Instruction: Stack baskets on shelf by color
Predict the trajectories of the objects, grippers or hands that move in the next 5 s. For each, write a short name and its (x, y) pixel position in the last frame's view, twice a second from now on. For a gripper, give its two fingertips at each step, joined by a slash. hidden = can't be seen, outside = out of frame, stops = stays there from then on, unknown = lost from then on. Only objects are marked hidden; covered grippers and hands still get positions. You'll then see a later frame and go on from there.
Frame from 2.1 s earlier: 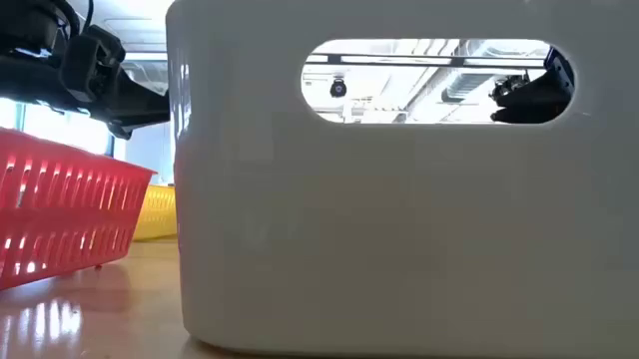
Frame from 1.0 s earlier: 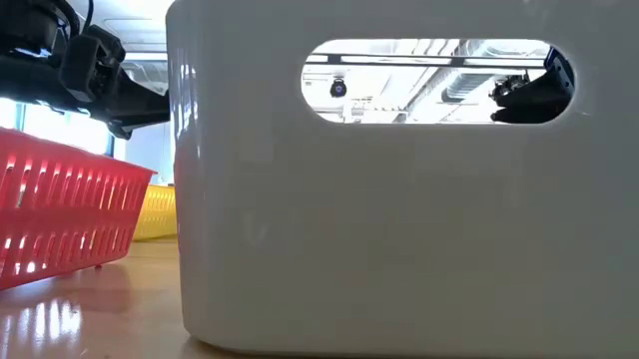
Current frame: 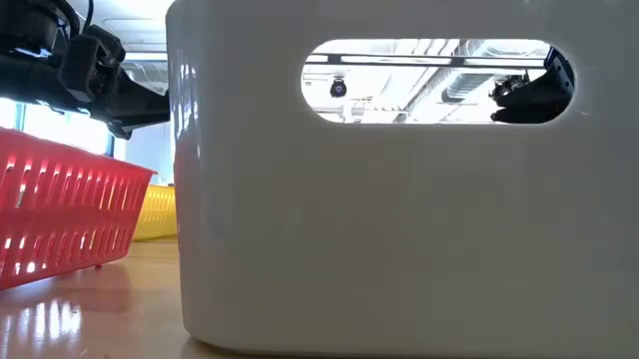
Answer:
yellow slotted basket: (148, 211) (148, 211) (148, 211) (148, 211) (148, 211) (148, 211) (148, 211) (148, 211) (148, 211) (137, 206) (168, 148)
robot's left gripper: (180, 108)/(178, 100) (180, 108)/(178, 100) (179, 109)/(178, 93) (179, 112)/(180, 89) (183, 33)/(180, 9) (184, 31)/(182, 8) (157, 75)/(149, 52) (126, 142)/(115, 128) (117, 183)/(108, 177) (104, 202)/(100, 200) (175, 119)/(175, 119)

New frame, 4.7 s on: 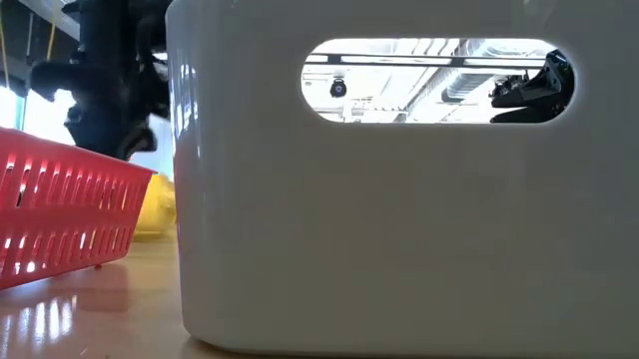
yellow slotted basket: (132, 203) (192, 112) hidden hidden hidden hidden hidden hidden hidden hidden hidden
robot's left gripper: (111, 187)/(111, 187) (222, 81)/(222, 81) (255, 100)/(255, 100) (244, 132)/(244, 132) (238, 172)/(238, 172) (237, 175)/(236, 175) (241, 166)/(238, 168) (263, 123)/(260, 125) (263, 69)/(262, 66) (256, 33)/(254, 27) (256, 33)/(254, 27)
robot's right gripper: (491, 107)/(491, 120) (491, 107)/(491, 120) (491, 107)/(491, 120) (489, 108)/(490, 121) (489, 108)/(490, 121) (489, 108)/(490, 121) (492, 80)/(491, 93) (493, 83)/(495, 92) (511, 107)/(514, 110) (513, 145)/(515, 147) (530, 176)/(529, 176)

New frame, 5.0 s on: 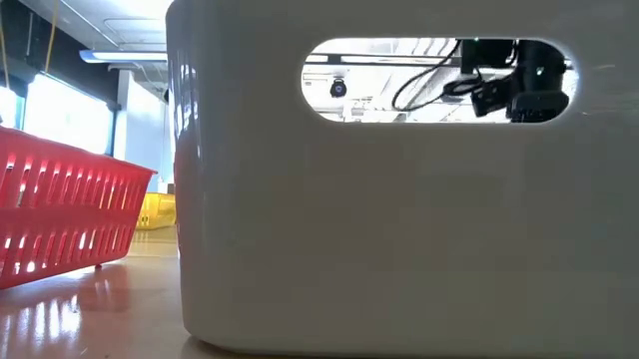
grey plastic bin: hidden hidden hidden hidden (490, 99) (454, 61) hidden hidden hidden hidden hidden
robot's left gripper: (256, 33)/(254, 27) (256, 33)/(254, 27) (256, 33)/(254, 27) (256, 33)/(254, 27) (256, 33)/(254, 27) (255, 34)/(255, 27) (250, 37)/(252, 28) (240, 40)/(241, 31) stops
robot's right gripper: (530, 176)/(529, 176) (538, 203)/(536, 198) (542, 205)/(542, 204) (555, 188)/(555, 188) (501, 119)/(501, 119) (445, 51)/(445, 51) (390, 51)/(390, 51) (387, 115)/(387, 115) (386, 151)/(386, 151) (388, 163)/(388, 163) (389, 164)/(389, 164)

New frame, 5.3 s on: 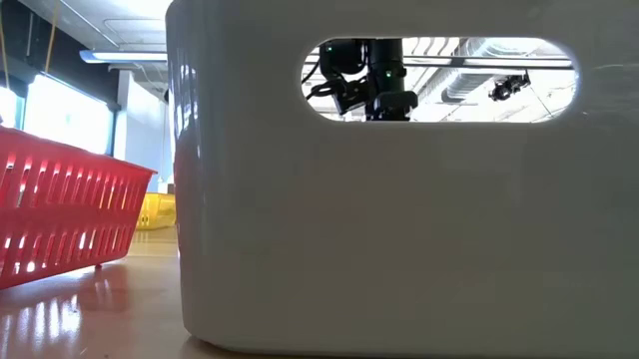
robot's left gripper: (240, 39)/(241, 31) (240, 39)/(242, 31) (251, 34)/(252, 22) (293, 41)/(295, 29) (340, 88)/(344, 79) (362, 128)/(368, 120) (368, 179)/(375, 176) (364, 201)/(367, 201) (342, 184)/(342, 184) (315, 98)/(315, 98) (297, 87)/(297, 87)
robot's right gripper: (390, 164)/(389, 164) (380, 130)/(381, 131) (377, 77)/(380, 79) (402, 32)/(407, 34) (419, 11)/(424, 12) stops

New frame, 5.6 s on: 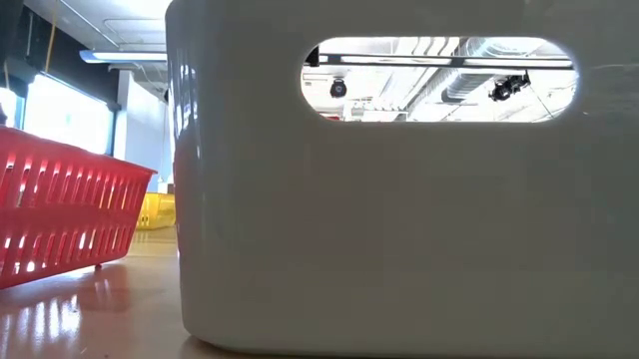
robot's left gripper: (294, 129)/(294, 129) (296, 153)/(296, 153) (298, 169)/(298, 169) (300, 171)/(300, 171) (302, 170)/(302, 170) (301, 168)/(301, 169) (286, 128)/(285, 127) (255, 67)/(254, 62) (216, 40)/(214, 30) outside outside
robot's right gripper: (420, 9)/(424, 11) (419, 9)/(424, 11) (419, 9)/(424, 11) (419, 9)/(423, 11) (419, 9)/(423, 11) (418, 8)/(422, 11) outside outside outside outside outside

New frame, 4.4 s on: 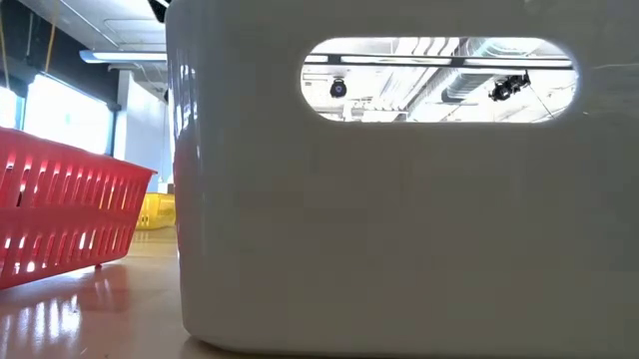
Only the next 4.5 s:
grey plastic bin: (417, 176) (417, 176) (417, 176) (418, 175) (417, 156) (398, 74) (362, 28) (367, 21) (381, 26) (388, 55)
robot's left gripper: outside outside outside outside outside outside outside outside (206, 28)/(204, 21) (228, 37)/(228, 32)
robot's right gripper: outside outside outside outside/(513, 168) (613, 268)/(604, 267) (480, 17)/(480, 18) (399, 1)/(399, 1) (383, 36)/(383, 36) (392, 44)/(392, 44) (399, 74)/(399, 74)

